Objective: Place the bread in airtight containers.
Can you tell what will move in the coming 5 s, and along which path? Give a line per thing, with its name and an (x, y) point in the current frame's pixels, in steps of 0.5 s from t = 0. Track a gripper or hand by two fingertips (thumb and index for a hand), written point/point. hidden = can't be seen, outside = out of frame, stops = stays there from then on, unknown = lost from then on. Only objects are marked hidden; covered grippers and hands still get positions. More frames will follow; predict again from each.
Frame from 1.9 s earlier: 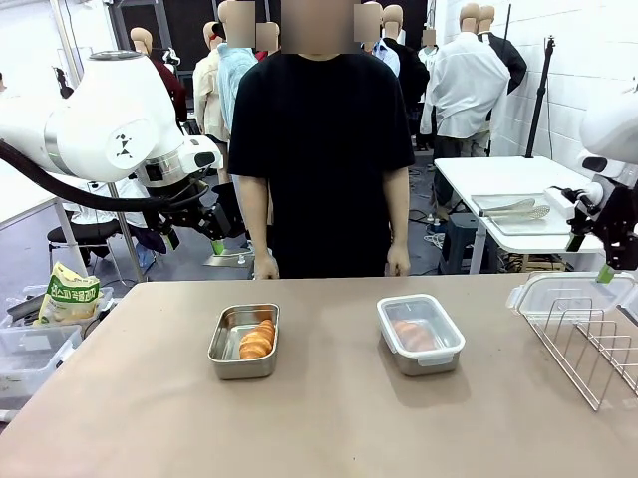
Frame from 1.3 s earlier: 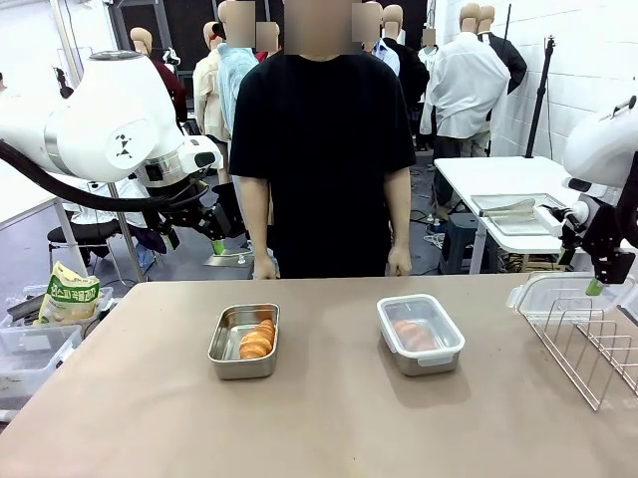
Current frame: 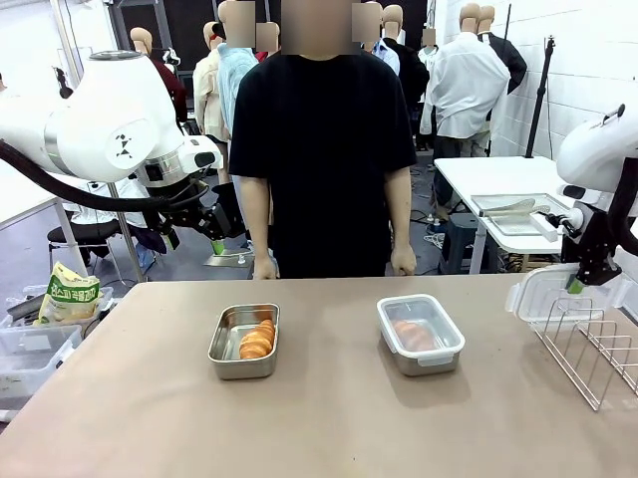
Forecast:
clear plastic lid with white rim: (569, 294) (571, 279) (573, 263) (571, 243) (496, 215) (445, 190) (427, 187) (422, 188) (420, 182) stops
hand on the left: (274, 278)/(267, 285) (275, 278)/(268, 285) (276, 278)/(269, 285) (276, 278)/(269, 285) (276, 278)/(269, 285) (276, 278)/(269, 285) (276, 278)/(269, 285) (276, 278)/(269, 285) (276, 278)/(269, 285) (277, 278)/(270, 285) (331, 225)/(336, 241)
hand on the right: (396, 273)/(407, 276) (396, 273)/(407, 276) (396, 273)/(407, 276) (396, 273)/(407, 276) (396, 273)/(407, 276) (396, 273)/(407, 276) (395, 273)/(406, 276) (395, 273)/(406, 276) (395, 273)/(406, 276) (395, 273)/(406, 276) (412, 235)/(421, 242)
robot's right gripper: (569, 290)/(573, 295) (572, 287)/(574, 289) (581, 259)/(583, 261) (582, 238)/(585, 241) (508, 202)/(511, 205) (458, 181)/(460, 183) (432, 170)/(434, 172) stops

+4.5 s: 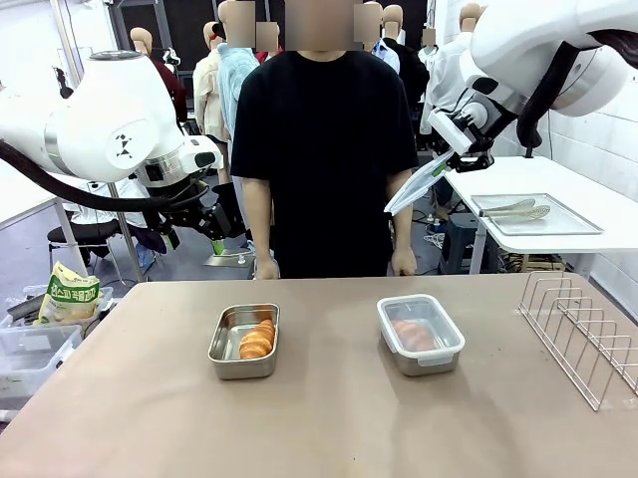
hand on the left: (277, 278)/(270, 285) (331, 225)/(336, 241) (376, 207)/(383, 222) (393, 199)/(402, 213) (393, 199)/(402, 212) (393, 199)/(401, 212) (392, 200)/(400, 214) (391, 200)/(398, 215) (388, 202)/(394, 216) (384, 204)/(390, 218) (376, 206)/(382, 221)
hand on the right: (395, 273)/(406, 276) (412, 235)/(421, 242) (427, 179)/(434, 199) (432, 155)/(439, 181) (432, 153)/(439, 181) (432, 152)/(439, 180) (432, 153)/(438, 180) (432, 153)/(438, 180) (436, 154)/(435, 182) (437, 156)/(431, 184) (432, 160)/(424, 187)
robot's right gripper: (432, 172)/(434, 174) (432, 172)/(434, 174) (432, 172)/(434, 174) (432, 172)/(434, 174) (432, 172)/(434, 174) (432, 171)/(434, 174) (432, 171)/(434, 174) (428, 169)/(439, 181) (424, 159)/(455, 191) stops

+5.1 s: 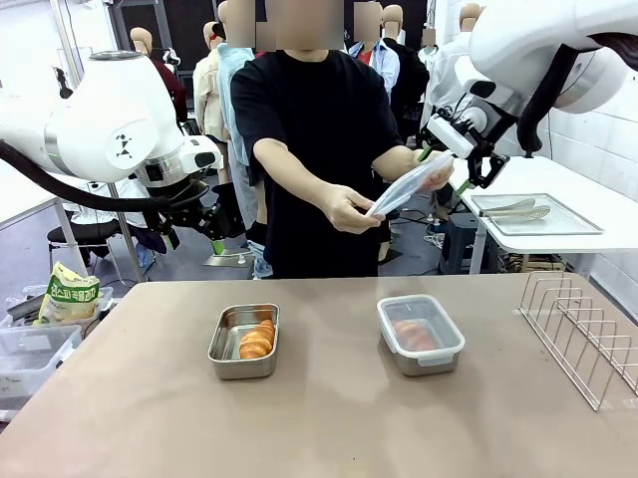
clear plastic lid with white rim: (410, 184) (413, 183) (318, 242) (240, 320) (244, 331) stops
hand on the left: (375, 206)/(381, 221) (378, 204)/(384, 220) (293, 231)/(284, 249) (216, 315)/(193, 325) (222, 324)/(196, 339) (220, 323)/(207, 335) (231, 271)/(215, 297) (254, 264)/(239, 283) (277, 256)/(263, 269) (256, 271)/(246, 279) (258, 278)/(250, 285)
hand on the right: (431, 160)/(423, 188) (432, 159)/(426, 186) (325, 212)/(344, 231) (274, 303)/(289, 316) (276, 315)/(295, 336) (273, 317)/(285, 336) (253, 317)/(249, 345) (283, 277)/(282, 301) (312, 238)/(315, 258) (355, 252)/(359, 260) (375, 269)/(383, 273)

